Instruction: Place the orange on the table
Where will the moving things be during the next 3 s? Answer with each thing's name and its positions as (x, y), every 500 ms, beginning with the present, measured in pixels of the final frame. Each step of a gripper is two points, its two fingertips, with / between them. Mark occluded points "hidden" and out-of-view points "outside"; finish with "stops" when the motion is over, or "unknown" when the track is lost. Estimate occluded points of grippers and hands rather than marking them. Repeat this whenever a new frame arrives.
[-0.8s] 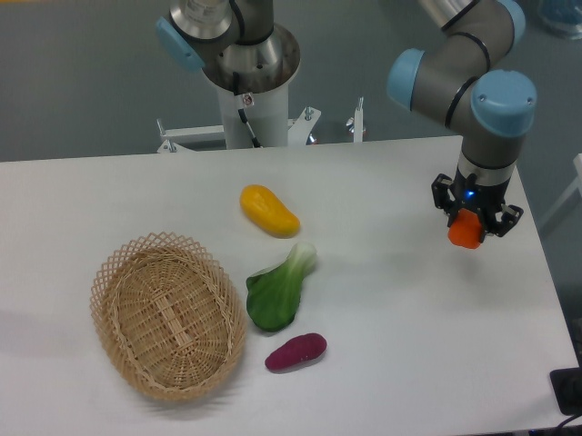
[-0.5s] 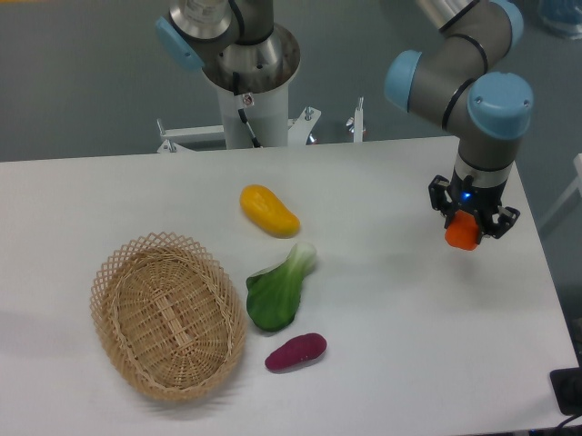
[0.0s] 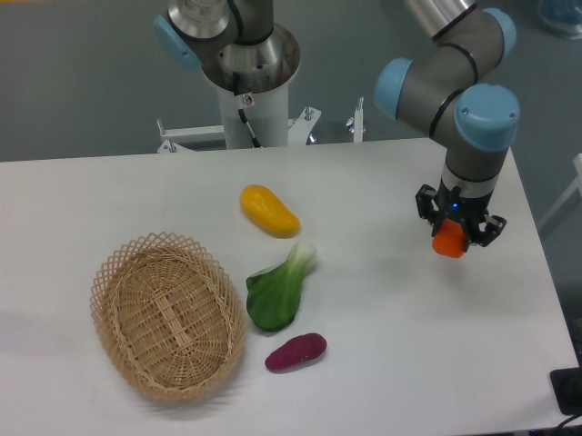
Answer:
orange: (449, 239) (425, 253) (412, 260) (405, 263) (391, 275) (399, 278) (399, 278)
gripper: (455, 243)/(449, 240) (429, 256)/(424, 254) (417, 263)/(411, 260) (414, 268)/(400, 261) (405, 281)/(373, 263) (425, 277)/(381, 254) (483, 253)/(434, 233)

